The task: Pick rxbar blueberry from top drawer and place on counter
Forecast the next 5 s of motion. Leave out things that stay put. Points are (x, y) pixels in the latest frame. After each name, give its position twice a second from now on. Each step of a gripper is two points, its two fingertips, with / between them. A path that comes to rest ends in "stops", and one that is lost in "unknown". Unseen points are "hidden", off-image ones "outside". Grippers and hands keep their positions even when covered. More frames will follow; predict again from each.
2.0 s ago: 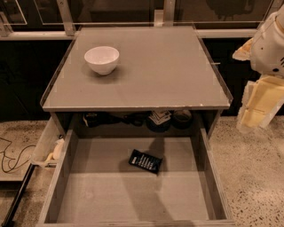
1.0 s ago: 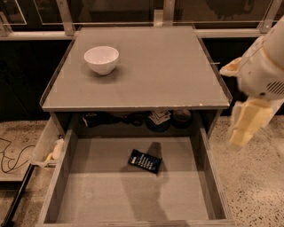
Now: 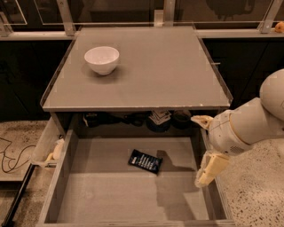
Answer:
robot gripper with yellow fingers: (191, 118)/(199, 185) (187, 122)/(192, 187) (177, 127)/(178, 185) (172, 131)/(169, 186) (167, 136)/(160, 187) (162, 139)/(152, 188) (159, 141)/(147, 189) (160, 141)/(147, 187) (160, 141)/(147, 186) (154, 147)/(145, 179) (150, 152)/(145, 174)

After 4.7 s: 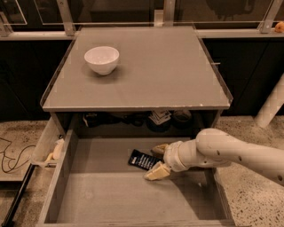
blue rxbar blueberry snack bar: (146, 161) (145, 161) (145, 161) (147, 163) (151, 160) (158, 152) (169, 136) (177, 121) (175, 109) (172, 88) (164, 72)
robot gripper with yellow fingers: (152, 150)/(145, 177) (150, 153)/(145, 172) (149, 154)/(145, 170) (151, 156)/(147, 171) (155, 152)/(151, 169) (162, 142)/(159, 160) (173, 125)/(170, 145) (182, 109)/(178, 131) (180, 97)/(176, 119) (177, 76)/(173, 97) (170, 61)/(165, 81)

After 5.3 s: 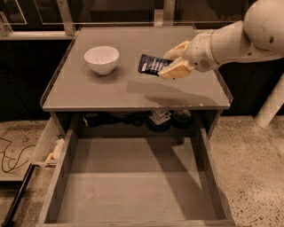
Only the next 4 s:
blue rxbar blueberry snack bar: (158, 67) (153, 65) (151, 67) (152, 70) (153, 73) (153, 74) (153, 74) (153, 75) (154, 78)
robot gripper with yellow fingers: (164, 56)/(159, 74) (159, 56)/(154, 72) (157, 58)/(151, 72) (158, 62)/(152, 76) (159, 65)/(153, 79) (160, 67)/(154, 80) (160, 67)/(154, 80) (163, 64)/(153, 83) (173, 54)/(153, 92)

